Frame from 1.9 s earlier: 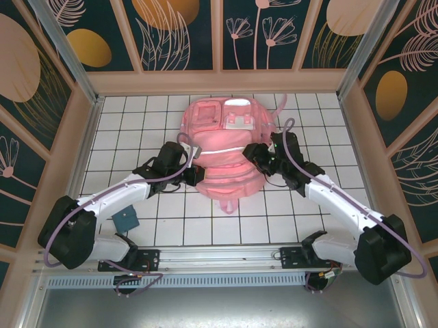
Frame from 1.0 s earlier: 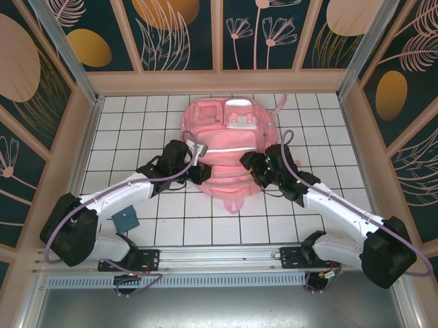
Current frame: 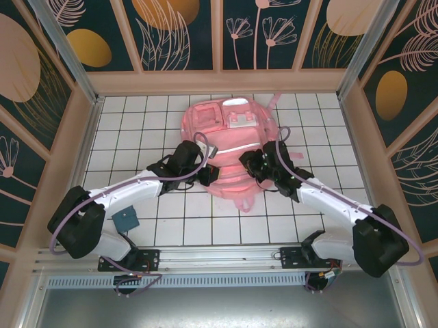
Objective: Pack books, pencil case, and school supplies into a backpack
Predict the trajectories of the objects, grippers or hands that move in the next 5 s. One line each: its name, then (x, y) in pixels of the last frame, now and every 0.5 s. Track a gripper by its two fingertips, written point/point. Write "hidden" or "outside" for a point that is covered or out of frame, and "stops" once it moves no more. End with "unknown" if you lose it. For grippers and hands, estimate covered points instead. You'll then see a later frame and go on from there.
small blue wallet: (125, 219) (125, 219) (125, 219) (125, 219) (140, 210) (154, 202) (169, 194) (172, 193) (174, 192) (177, 191) (178, 190)
robot's left gripper: (221, 171)/(221, 172) (204, 162)/(204, 162) (172, 156)/(191, 152) (128, 197)/(149, 183) (129, 209)/(145, 192) (167, 188)/(181, 173) (160, 173)/(180, 160) (153, 198)/(166, 187) (163, 195)/(172, 188) (170, 195)/(176, 190) (174, 195)/(181, 189)
robot's right gripper: (249, 154)/(250, 157) (257, 154)/(257, 154) (255, 153)/(255, 154) (252, 157)/(252, 157) (251, 156)/(252, 157) (252, 157)/(252, 158) (255, 156)/(265, 166) (196, 170)/(207, 171) (185, 179)/(192, 180) (190, 184)/(196, 184) (191, 188)/(197, 188)

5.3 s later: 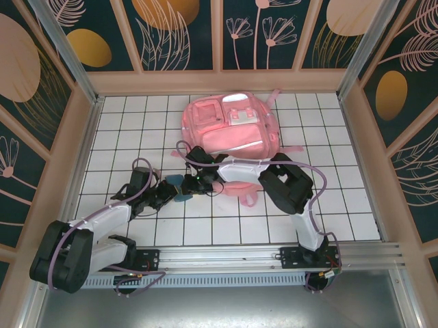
small blue wallet: (179, 188) (168, 157) (184, 142) (196, 130) (198, 128) (247, 126) (279, 139) (287, 147) (278, 152) (268, 154) (261, 150)
robot's left gripper: (178, 192)/(179, 191) (169, 162)/(169, 161) (188, 139)/(189, 139) (197, 137)/(197, 136) (198, 137)/(198, 133) (204, 140)/(215, 133) (238, 147)/(257, 156) (236, 146)/(255, 159) (237, 140)/(249, 149) (239, 137)/(247, 143) (233, 138)/(245, 146)
robot's right gripper: (191, 187)/(197, 188) (185, 164)/(201, 167) (206, 138)/(216, 149) (207, 133)/(212, 140) (209, 129)/(209, 130) (252, 127)/(253, 127) (298, 149)/(299, 150) (295, 154)/(296, 155) (290, 156)/(291, 156) (273, 159)/(274, 159) (262, 153)/(263, 154)

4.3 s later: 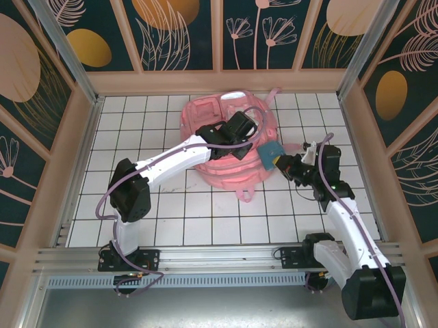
small blue wallet: (271, 155) (264, 152) (257, 148) (247, 144) (237, 139) (237, 140) (241, 147) (241, 151) (241, 151) (240, 148) hidden
robot's left gripper: (238, 138)/(248, 145) (239, 136)/(247, 141) (219, 145)/(233, 155) (224, 138)/(227, 140) (229, 131)/(230, 132) (230, 131)/(232, 132) (233, 134)/(240, 138) (231, 139)/(242, 146) (199, 144)/(213, 146) (197, 154)/(207, 157) (202, 156)/(209, 161)
robot's right gripper: (282, 160)/(282, 161) (265, 157)/(265, 158) (262, 146)/(262, 147) (259, 146)/(260, 147) (243, 134)/(243, 134) (244, 132)/(249, 143) (267, 147)/(269, 154) (260, 154)/(261, 155) (255, 154)/(256, 154) (258, 146)/(262, 151) (261, 149)/(270, 158)

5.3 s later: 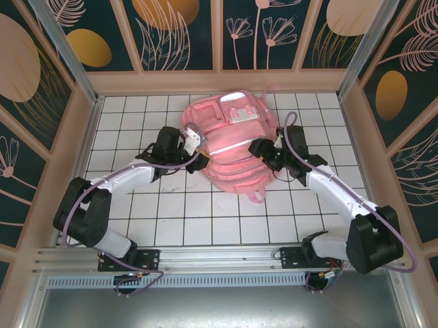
robot's left gripper: (207, 154)/(211, 158) (209, 159)/(213, 164) (208, 161)/(211, 164) (208, 161)/(209, 162) (206, 167)/(206, 167) (210, 173)/(211, 174) (224, 183)/(225, 183) (228, 180)/(237, 185) (202, 164)/(214, 163) (193, 160)/(204, 156) (206, 162)/(214, 156)
robot's right gripper: (259, 145)/(268, 155) (259, 148)/(267, 157) (260, 150)/(266, 157) (261, 152)/(265, 155) (260, 152)/(260, 153) (260, 152)/(261, 153) (263, 152)/(263, 153) (266, 152)/(271, 158) (243, 170)/(254, 173) (231, 174)/(239, 175) (233, 174)/(235, 175)

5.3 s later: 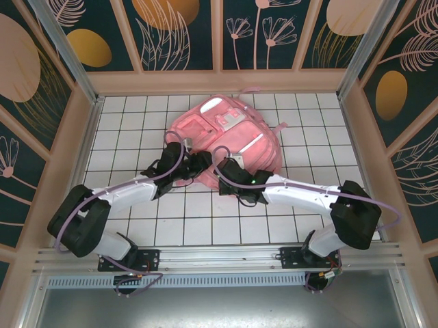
pink backpack: (225, 146) (225, 144) (225, 143) (223, 144) (222, 147) (221, 148) (222, 148) (222, 148) (221, 147) (218, 146) (215, 145)
robot's left gripper: (211, 163)/(216, 158) (215, 160)/(215, 160) (214, 154)/(215, 154) (182, 150)/(190, 144) (183, 168)/(188, 162) (189, 167)/(193, 161) (192, 162)/(195, 158) (192, 162)/(192, 161) (191, 161)/(192, 161) (188, 160)/(189, 159) (185, 159)/(186, 159)
robot's right gripper: (234, 174)/(235, 174) (245, 175)/(245, 175) (260, 163)/(260, 163) (228, 174)/(228, 174) (214, 170)/(214, 170) (214, 170)/(215, 170) (214, 170)/(215, 170) (233, 169)/(233, 169) (260, 159)/(260, 159) (259, 150)/(260, 150) (256, 149)/(257, 148)

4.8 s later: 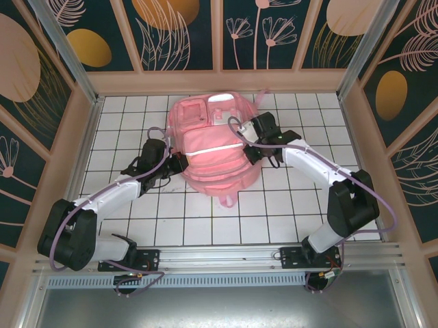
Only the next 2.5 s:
robot's left gripper: (188, 159)/(188, 159) (179, 162)/(188, 159) (144, 146)/(166, 136) (104, 163)/(127, 148) (103, 161)/(126, 149) (116, 151)/(141, 146)
robot's right gripper: (259, 147)/(259, 147) (256, 145)/(267, 141) (272, 120)/(299, 121) (319, 133)/(342, 148) (318, 147)/(340, 161) (309, 148)/(331, 158)

